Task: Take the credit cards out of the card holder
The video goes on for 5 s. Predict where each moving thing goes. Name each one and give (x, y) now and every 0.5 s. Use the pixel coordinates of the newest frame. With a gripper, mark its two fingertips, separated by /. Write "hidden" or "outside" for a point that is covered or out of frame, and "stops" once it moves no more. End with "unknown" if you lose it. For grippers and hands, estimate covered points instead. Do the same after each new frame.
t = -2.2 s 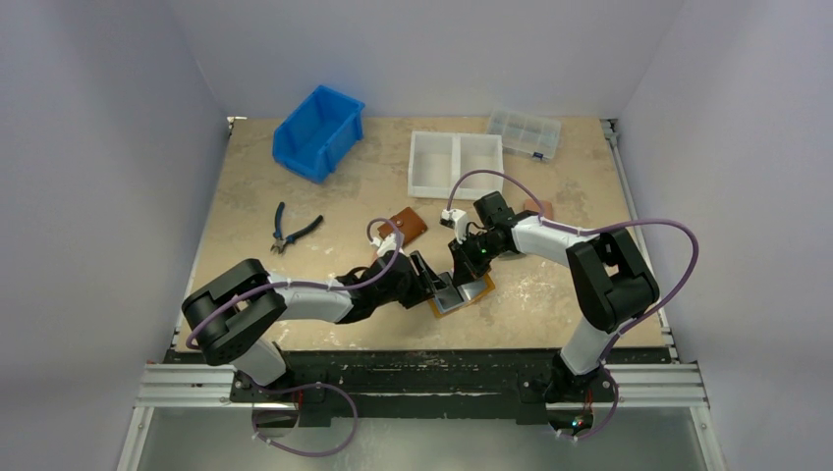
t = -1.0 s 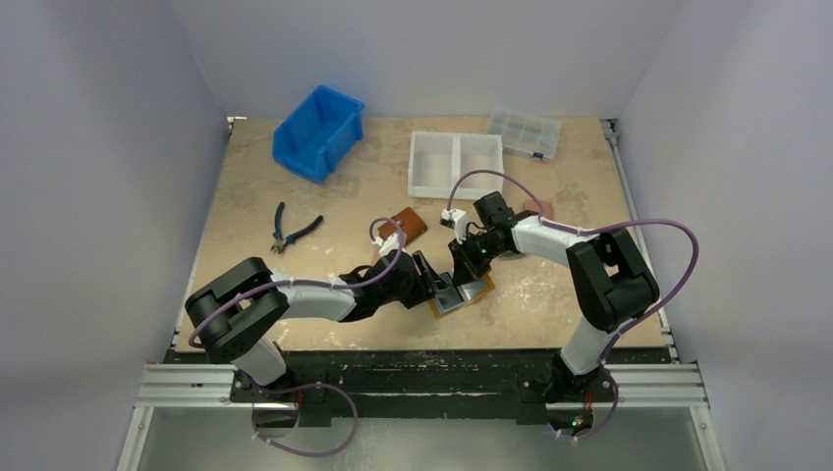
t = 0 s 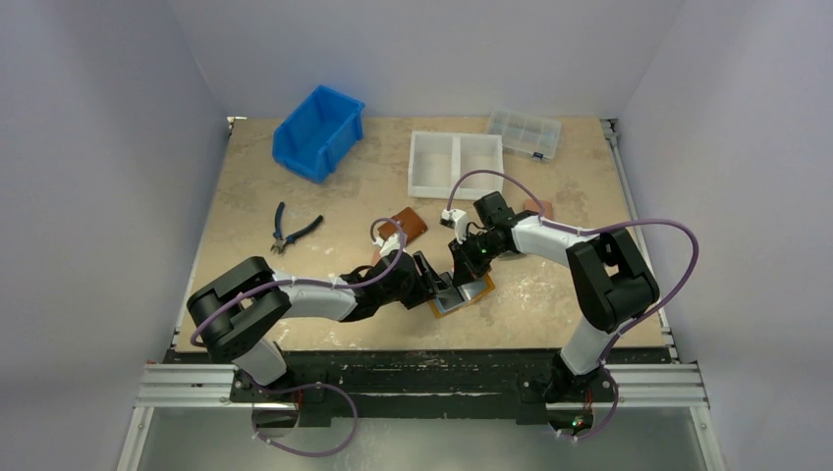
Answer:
black credit card: (448, 294) (448, 294) (449, 294) (450, 292) (451, 291) (451, 289) (450, 287) (449, 284) (449, 281) (448, 277) (448, 273)
robot's left gripper: (434, 294)/(448, 287) (434, 295)/(449, 287) (434, 295)/(450, 286) (437, 293)/(452, 286) (440, 288)/(454, 281) (443, 275)/(456, 267) (444, 281)/(454, 274) (443, 284)/(451, 279) (446, 276)/(447, 276) stops

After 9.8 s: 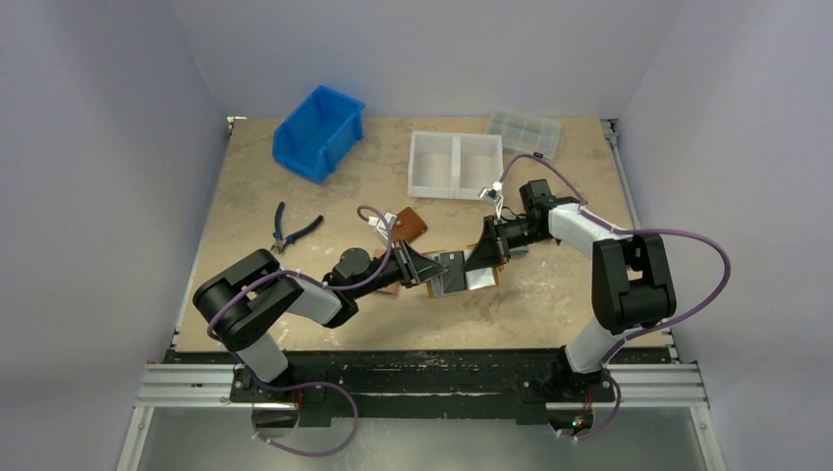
robot's left gripper: (448, 267)/(449, 267) (445, 269)/(447, 268) (432, 263)/(438, 264) (397, 262)/(419, 267) (413, 269)/(429, 277) (435, 270)/(443, 275) (444, 275)/(444, 275) (433, 283)/(433, 284) (432, 285)/(432, 285) (434, 282)/(434, 282) (437, 272)/(437, 272)

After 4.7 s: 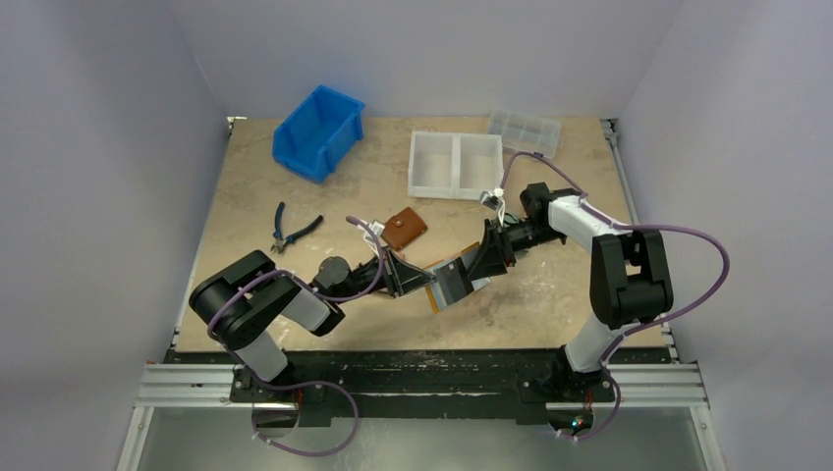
black credit card: (453, 280) (455, 275) (458, 271) (460, 266) (465, 265) (470, 263) (470, 263) (470, 263) (467, 261) (465, 262) (431, 237)
robot's left gripper: (435, 276)/(436, 277) (440, 270)/(441, 271) (433, 267)/(434, 268) (426, 269)/(426, 270) (425, 280)/(426, 280) (420, 277)/(426, 276) (389, 249)/(416, 249) (427, 260)/(444, 265) (455, 265)/(465, 268) (468, 266)/(468, 266) (441, 242)/(441, 243)
robot's right gripper: (468, 275)/(468, 270) (467, 273)/(466, 270) (465, 269)/(465, 269) (468, 267)/(468, 267) (476, 265)/(476, 265) (479, 265)/(479, 265) (479, 263)/(479, 263) (478, 265)/(478, 265) (477, 263)/(477, 263) (478, 263)/(478, 262) (482, 264)/(484, 249)

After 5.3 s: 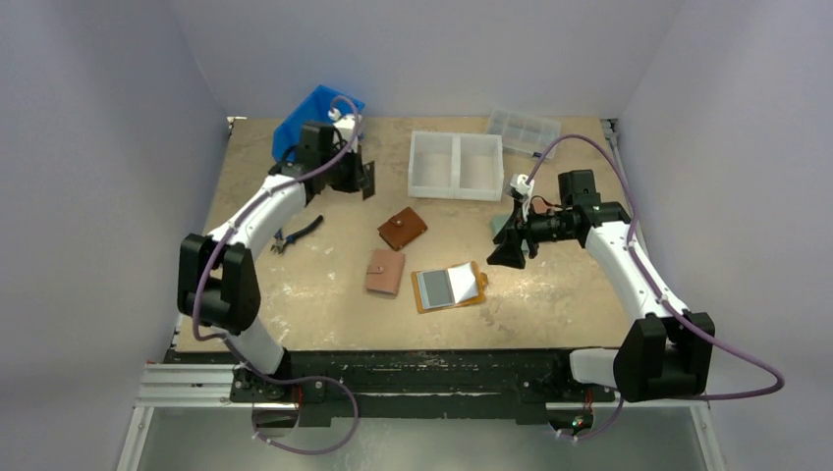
black credit card: (367, 180) (307, 146) (303, 137) (308, 149) stops
robot's left gripper: (366, 183)/(368, 184) (292, 141)/(293, 140) (310, 144)/(311, 144) (301, 132)/(309, 132) (260, 133)/(295, 126) (356, 238)/(378, 239) (386, 292)/(408, 295) (404, 298)/(425, 302) (401, 303)/(421, 304) (404, 308)/(420, 305) (417, 304)/(430, 302)
robot's right gripper: (487, 259)/(494, 241) (488, 260)/(495, 241) (487, 261)/(494, 244) (487, 262)/(494, 244) (489, 264)/(495, 243) (492, 289)/(492, 258) (493, 292)/(492, 261) (495, 295)/(493, 265) (482, 292)/(477, 261) (460, 294)/(457, 267) (448, 284)/(449, 280)

